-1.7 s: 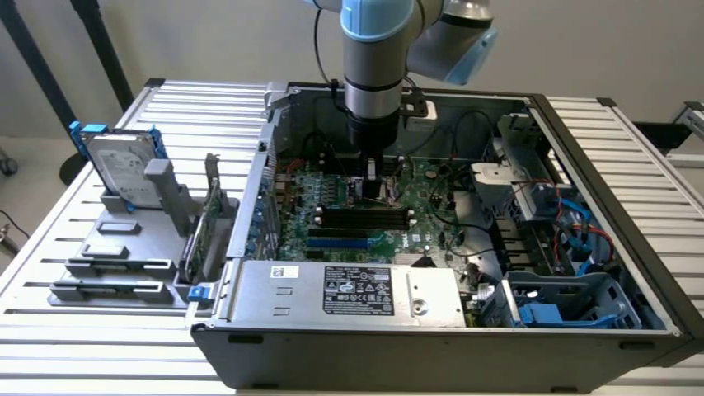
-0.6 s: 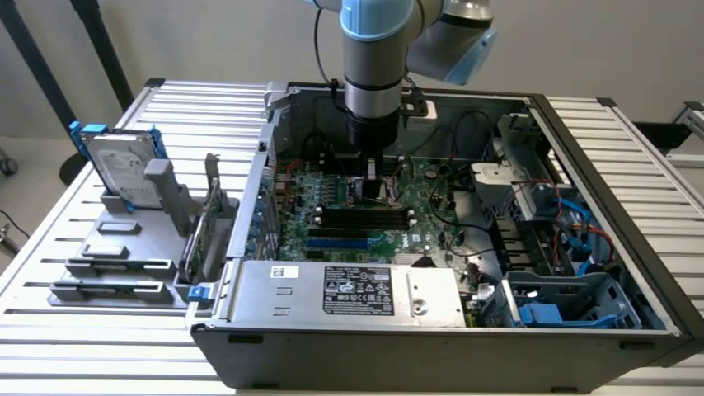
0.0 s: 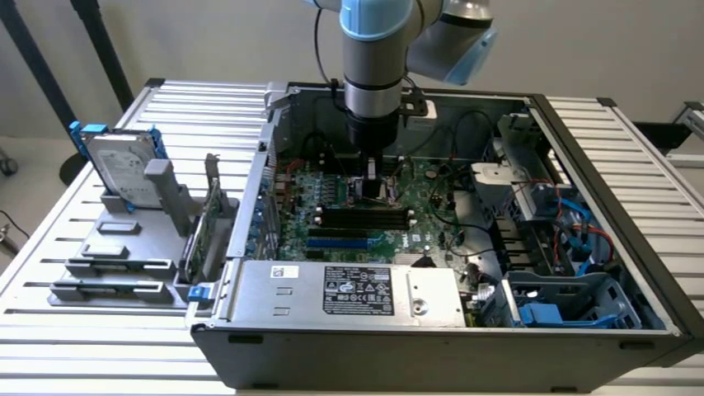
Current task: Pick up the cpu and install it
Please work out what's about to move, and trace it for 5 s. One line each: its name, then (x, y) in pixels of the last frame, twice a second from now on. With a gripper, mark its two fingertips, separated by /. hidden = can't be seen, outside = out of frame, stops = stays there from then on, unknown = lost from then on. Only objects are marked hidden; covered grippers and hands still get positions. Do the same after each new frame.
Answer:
gripper: (369, 203)/(369, 185) (369, 203)/(369, 185) (370, 204)/(369, 185) (370, 206)/(369, 181) (370, 204)/(369, 180) (370, 200)/(369, 176) (368, 197)/(367, 173) (364, 194)/(363, 169) (357, 187)/(357, 172) (347, 182)/(347, 174) (346, 178)/(346, 177)

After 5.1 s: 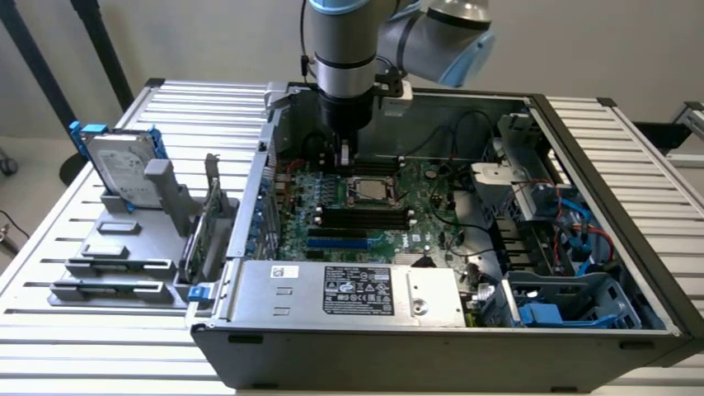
gripper: (346, 178)/(346, 177) (346, 178)/(346, 177) (346, 178)/(346, 177) (346, 178)/(346, 177) (358, 174)/(358, 173) (372, 168)/(372, 168) (386, 166)/(386, 166) (400, 164)/(400, 163) (415, 162)/(415, 162) (428, 162)/(428, 162) (432, 165)/(432, 165)

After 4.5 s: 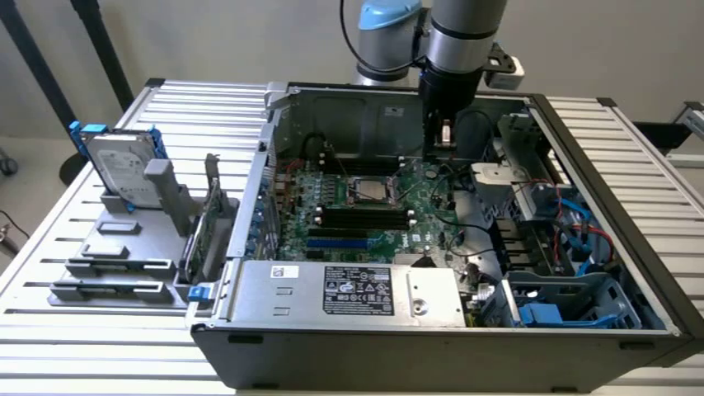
metal CPU socket load plate: (404, 183) (404, 183) (404, 183) (403, 182) (399, 181) (395, 179) (389, 178) (379, 184) (372, 190) stops
gripper: (428, 162)/(428, 162) (432, 165)/(432, 165) (431, 170)/(431, 169) (428, 172)/(428, 172) (420, 172)/(420, 171) (410, 171)/(410, 171) (398, 170)/(398, 169) (385, 168)/(385, 168) (374, 167)/(374, 167) (363, 166)/(363, 166) (354, 167)/(354, 167)

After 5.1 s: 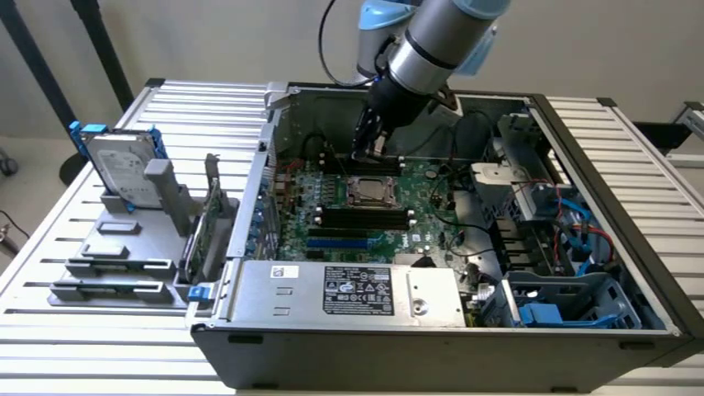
gripper: (352, 167)/(352, 167) (338, 167)/(338, 167) (333, 167)/(333, 167) (334, 168)/(334, 168) (338, 170)/(338, 169) (338, 170)/(338, 169) (338, 170)/(338, 169) (336, 170)/(336, 169) (324, 169)/(324, 169) stops

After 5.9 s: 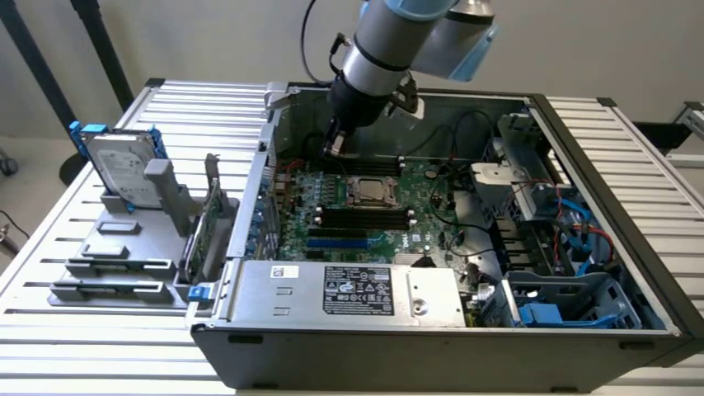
thin metal socket lever: (339, 161) (339, 161) (339, 161) (339, 161) (339, 161) (339, 161) (339, 161) (339, 161) (340, 161) (347, 162) (354, 163)

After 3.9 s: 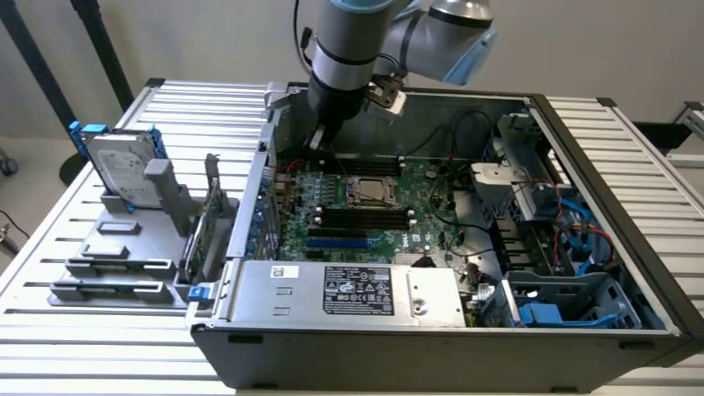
thin metal socket lever: (339, 161) (346, 162) (352, 163) (359, 164) stops
gripper: (322, 157)/(322, 157) (325, 155)/(325, 154) (328, 153)/(328, 152) (332, 153)/(332, 152) (334, 153)/(335, 153) (337, 156)/(337, 155) (343, 159)/(343, 158) (348, 160)/(348, 160) (351, 162)/(351, 162) (351, 166)/(351, 166) (351, 170)/(351, 170)

